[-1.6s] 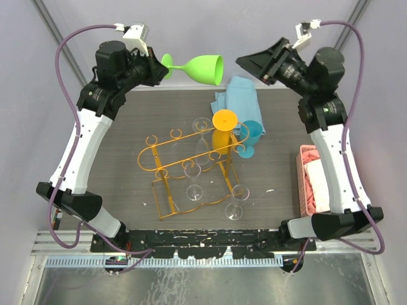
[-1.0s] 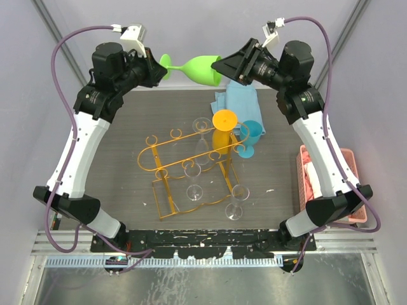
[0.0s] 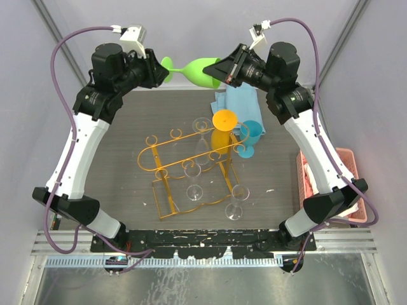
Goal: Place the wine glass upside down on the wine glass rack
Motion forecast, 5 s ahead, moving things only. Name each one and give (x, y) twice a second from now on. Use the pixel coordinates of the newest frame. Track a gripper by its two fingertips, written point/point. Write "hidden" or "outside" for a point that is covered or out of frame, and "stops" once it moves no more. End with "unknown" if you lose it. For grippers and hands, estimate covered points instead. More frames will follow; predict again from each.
green wine glass: (195, 72) (210, 53) (226, 35) (228, 32) (221, 30) (209, 33) (207, 35) (206, 37) (202, 37) (185, 32) (167, 31)
robot's left gripper: (162, 70)/(167, 70) (152, 65)/(161, 65) (149, 51)/(156, 44) (168, 37)/(163, 28) (165, 29)/(153, 22) (173, 32)/(162, 28) (173, 32)/(162, 28) (173, 31)/(167, 30) (172, 32)/(171, 32) (168, 31)/(168, 30) (140, 26)/(140, 26)
robot's right gripper: (204, 70)/(204, 70) (210, 67)/(210, 67) (248, 36)/(248, 36) (250, 37)/(250, 37) (244, 35)/(244, 35) (232, 39)/(232, 39) (230, 39)/(230, 39) (228, 42)/(227, 42) (227, 43)/(226, 43) (242, 41)/(233, 43) (265, 45)/(256, 45)

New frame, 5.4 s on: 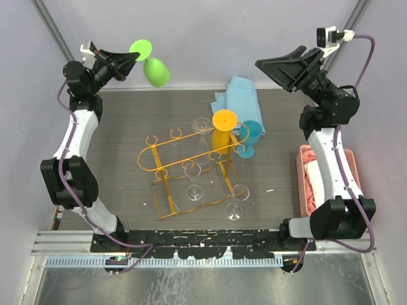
green wine glass: (151, 65) (155, 93) (161, 110) (167, 119) (172, 125) (175, 130) (178, 135) (178, 139) (177, 143) (174, 148) (173, 148)
robot's left gripper: (140, 54)/(139, 53) (147, 80)/(147, 80) (156, 97)/(156, 97) (162, 108)/(162, 107) (166, 112)/(166, 112) (170, 119)/(170, 118) (172, 124)/(172, 123) (173, 128)/(173, 128) (173, 132)/(173, 132) (173, 135)/(173, 134) (170, 141)/(171, 136)
robot's right gripper: (262, 63)/(257, 61) (260, 70)/(256, 69) (260, 71)/(256, 71) (259, 71)/(255, 71) (258, 70)/(254, 71) stops

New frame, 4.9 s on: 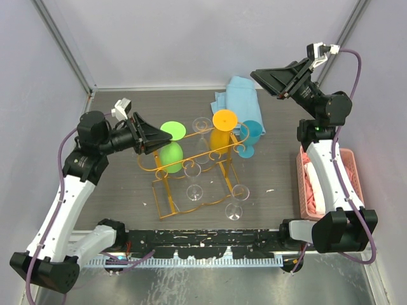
robot's left gripper: (171, 140)/(172, 136) (167, 147)/(169, 141) (161, 152)/(163, 147) (152, 149)/(155, 145) (126, 144)/(133, 140) (112, 139)/(124, 133) (114, 139)/(127, 134) (115, 139)/(128, 134) (117, 139)/(131, 134) (119, 139)/(133, 134) (120, 139)/(134, 134)
robot's right gripper: (256, 70)/(252, 72) (255, 71)/(252, 73) (255, 74)/(252, 76) (253, 80)/(253, 83) (260, 98)/(266, 101) (268, 132)/(277, 137) (273, 163)/(284, 168) (280, 148)/(292, 154) (263, 151)/(276, 154) (262, 164)/(274, 168) (246, 169)/(259, 171)

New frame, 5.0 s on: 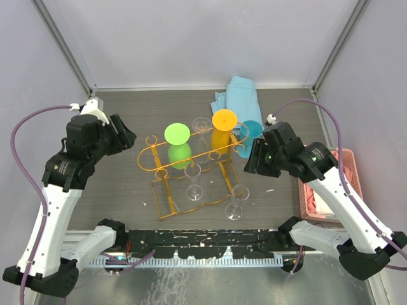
clear champagne flute: (237, 201) (237, 201) (237, 201) (237, 201) (237, 201) (238, 199) (235, 200) (237, 201) (231, 197) (216, 194) (197, 164)
robot's left gripper: (120, 139)/(134, 134) (120, 139)/(134, 134) (120, 139)/(134, 134) (120, 139)/(135, 135) (120, 139)/(135, 135) (120, 140)/(134, 135) (121, 140)/(135, 135) (121, 140)/(135, 135) (121, 140)/(135, 135) (120, 136)/(134, 131) (117, 118)/(131, 112)
robot's right gripper: (246, 169)/(258, 171) (241, 181)/(253, 182) (242, 188)/(254, 188) (246, 189)/(257, 190) (244, 187)/(252, 188) (246, 189)/(252, 189) (251, 190)/(254, 191) (254, 193)/(256, 193) (253, 189)/(254, 189) (245, 187)/(246, 187) (238, 159)/(239, 158)

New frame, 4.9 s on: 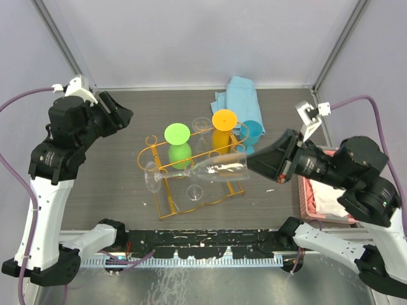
clear champagne flute: (200, 171) (171, 114) (181, 35) (186, 22) (189, 24) (189, 29) (191, 32) (191, 35) (191, 37) (192, 39) (186, 34)
robot's left gripper: (117, 118)/(131, 111) (114, 101)/(128, 92) (126, 93)/(129, 80) (128, 60)/(117, 47) (140, 48)/(124, 41) (152, 40)/(133, 37) (144, 38)/(125, 37) (151, 42)/(138, 41) (146, 41)/(141, 41) (147, 43)/(147, 43) (145, 41)/(144, 41)
robot's right gripper: (238, 158)/(238, 157) (207, 102)/(207, 101) (223, 37)/(224, 36) (216, 26)/(216, 26) (219, 24)/(218, 24) (217, 29)/(216, 29) (216, 33)/(215, 33) (217, 35)/(216, 35) (217, 36)/(216, 36) (218, 37)/(215, 37) (230, 36)/(224, 36)

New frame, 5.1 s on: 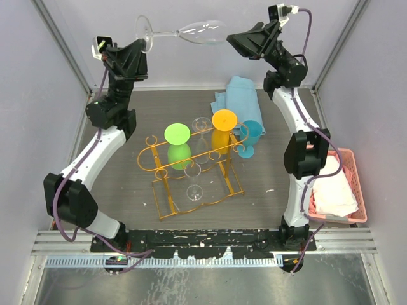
clear champagne flute: (185, 33) (176, 29) (145, 52) (143, 85) (143, 113) (147, 127) (150, 130) (153, 136) (154, 142) stops
robot's left gripper: (142, 39)/(141, 39) (135, 33)/(135, 33) (116, 47)/(116, 47) (123, 75)/(123, 74) (130, 103)/(130, 102) (134, 117)/(133, 117) (138, 120)/(137, 119) (142, 126)/(142, 125) (144, 132)/(144, 132) stops
robot's right gripper: (234, 35)/(227, 36) (258, 34)/(252, 35) (263, 45)/(257, 43) (263, 56)/(259, 54) (253, 68)/(249, 67) (244, 74)/(241, 73) (241, 75)/(239, 75) (241, 74)/(239, 75) (237, 76)/(236, 77) (235, 77)/(234, 78) (233, 78)/(232, 79)

